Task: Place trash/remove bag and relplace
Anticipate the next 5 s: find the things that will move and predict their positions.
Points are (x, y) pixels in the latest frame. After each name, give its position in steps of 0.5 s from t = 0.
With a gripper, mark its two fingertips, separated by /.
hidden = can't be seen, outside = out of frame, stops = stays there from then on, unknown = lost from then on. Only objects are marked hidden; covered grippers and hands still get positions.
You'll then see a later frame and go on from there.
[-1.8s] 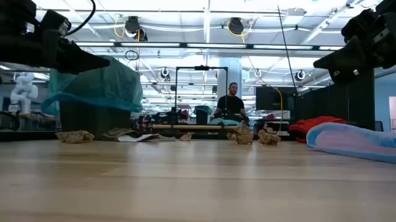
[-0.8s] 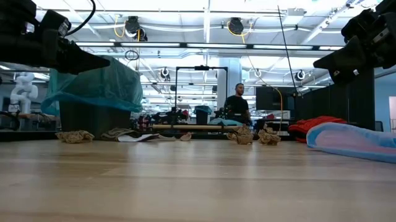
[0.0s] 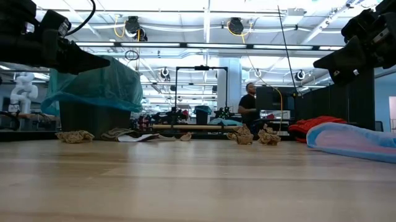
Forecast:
crumpled brown paper: (75, 137) (75, 137) (75, 137) (75, 137) (75, 137) (75, 137) (74, 137) (74, 137) (83, 137) (121, 95) (132, 45)
robot's left gripper: (111, 66)/(111, 66) (111, 64)/(111, 64) outside (128, 31)/(128, 31) (96, 106)/(96, 106) (70, 127)/(70, 127) (74, 124)/(77, 126) (72, 130)/(76, 135) (78, 142)/(79, 143) (126, 104)/(126, 104) (137, 36)/(137, 36)

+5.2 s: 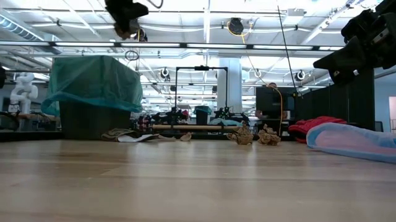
crumpled brown paper: (126, 30) (112, 42) (103, 49) hidden hidden hidden hidden hidden hidden hidden hidden
crumpled brown paper: (241, 136) (241, 136) (241, 136) (241, 136) (241, 136) (241, 136) (241, 136) (241, 136) (240, 136) (238, 127) (214, 85)
robot's left gripper: (126, 34)/(126, 34) (106, 47)/(106, 47) (109, 60)/(110, 61) (108, 56)/(111, 60) (142, 42)/(146, 41) (186, 55)/(189, 53) (236, 97)/(239, 97) (246, 119)/(249, 121) (242, 126)/(246, 128) (241, 128)/(241, 128) (215, 66)/(215, 66)

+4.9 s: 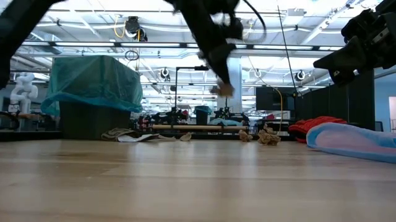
crumpled brown paper: (223, 89) (177, 72) (130, 54) hidden hidden hidden hidden hidden hidden hidden hidden
white and brown cardboard strip: (137, 138) (137, 138) (137, 138) (137, 138) (137, 138) (137, 138) (137, 138) (137, 138) (137, 138) (137, 138) (155, 117)
robot's left gripper: (226, 78)/(226, 78) (160, 34)/(160, 34) (123, 40)/(123, 40) (117, 55)/(120, 58) (135, 51)/(135, 51) (177, 39)/(177, 39) (204, 73)/(204, 73) (165, 102)/(165, 102) (152, 124)/(154, 128) (147, 137)/(150, 142) (163, 134)/(163, 134)

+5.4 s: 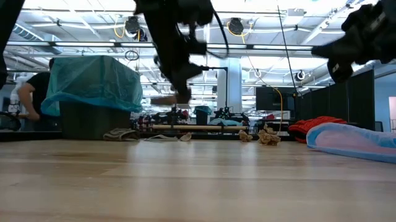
white and brown cardboard strip: (170, 100) (132, 54) (106, 54) hidden hidden hidden hidden hidden hidden hidden hidden
off-white paper scrap: (161, 138) (161, 138) (161, 138) (161, 138) (161, 138) (161, 138) (161, 138) (162, 134) (164, 128) (169, 108) (152, 63)
robot's left gripper: (183, 93)/(183, 93) (145, 45)/(145, 45) (118, 53)/(118, 53) (114, 56)/(118, 60) (142, 47)/(146, 50) (149, 101)/(149, 108) (157, 121)/(158, 127) (154, 136)/(156, 142) (153, 137)/(153, 138) (166, 106)/(166, 106) (144, 44)/(144, 44)
robot's right gripper: (310, 50)/(310, 50) (305, 40)/(305, 40) (288, 43)/(288, 43) (283, 47)/(283, 47) (281, 49)/(281, 49) stops

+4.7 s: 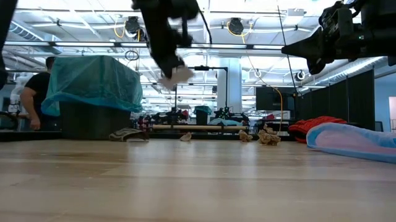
off-white paper scrap: (176, 76) (136, 54) (117, 49) (114, 54) hidden hidden hidden hidden hidden hidden hidden
printed brown cardboard piece: (129, 134) (129, 134) (129, 134) (129, 134) (129, 134) (129, 134) (130, 134) (130, 134) (130, 134) (139, 132) (149, 134)
robot's left gripper: (169, 76)/(169, 76) (126, 43)/(126, 43) (111, 47)/(112, 49) (109, 45)/(114, 51) (103, 46)/(108, 52) (126, 55)/(132, 56) (139, 86)/(143, 90) (132, 124)/(133, 133) (131, 130)/(131, 138) (142, 126)/(142, 126) (165, 59)/(165, 59)

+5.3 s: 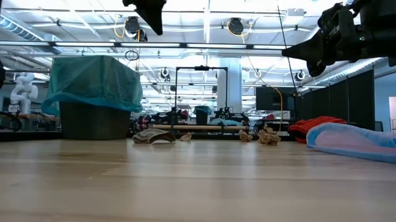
printed brown cardboard piece: (154, 136) (154, 136) (155, 136) (158, 137) (166, 134) (170, 99) (156, 40) (113, 43) (103, 49) hidden hidden
robot's left gripper: (161, 35)/(161, 35) (160, 88)/(166, 92) (154, 130)/(158, 142) (156, 132)/(161, 143) (167, 139)/(167, 139) (176, 91)/(176, 91) (154, 23)/(154, 23) (109, 37)/(109, 37) (105, 43)/(108, 45) (114, 43)/(116, 45) (107, 47)/(107, 47)

